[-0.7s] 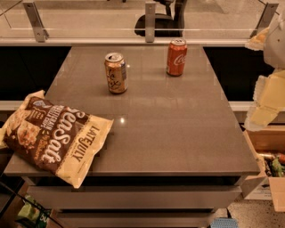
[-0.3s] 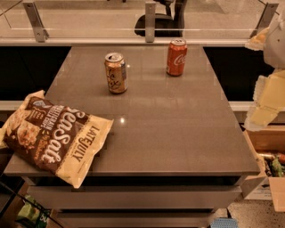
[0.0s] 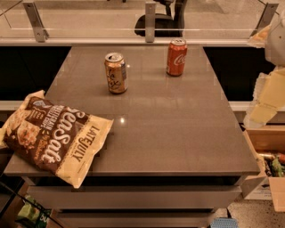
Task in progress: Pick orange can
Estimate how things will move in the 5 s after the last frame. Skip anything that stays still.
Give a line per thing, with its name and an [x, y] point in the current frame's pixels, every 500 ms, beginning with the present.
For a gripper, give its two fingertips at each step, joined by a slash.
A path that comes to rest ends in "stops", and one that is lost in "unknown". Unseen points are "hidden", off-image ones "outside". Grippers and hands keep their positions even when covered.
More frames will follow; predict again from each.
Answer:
robot gripper: [250, 123]/[249, 43] [236, 112]/[255, 38] [215, 103]/[252, 38] [214, 98]/[255, 33] [202, 94]/[246, 33] [186, 91]/[232, 36] [169, 87]/[217, 39] [152, 81]/[198, 37] [136, 77]/[178, 36] [121, 74]/[160, 35] [108, 74]/[147, 39]

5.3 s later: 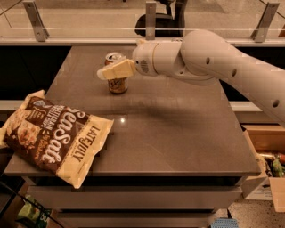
orange LaCroix can: [116, 73] [116, 73] [116, 73] [113, 74] [110, 75] [110, 74] [109, 73] [114, 66] [118, 58] [119, 43] [117, 29]
robot gripper: [100, 74]/[138, 42] [94, 79]/[131, 49] [90, 81]/[128, 53] [93, 76]/[116, 57] [95, 72]/[104, 62] [95, 70]/[103, 61] [94, 69]/[102, 60] [99, 62]/[107, 52] [103, 55]/[112, 45] [104, 41]/[112, 28] [101, 27]/[110, 13]

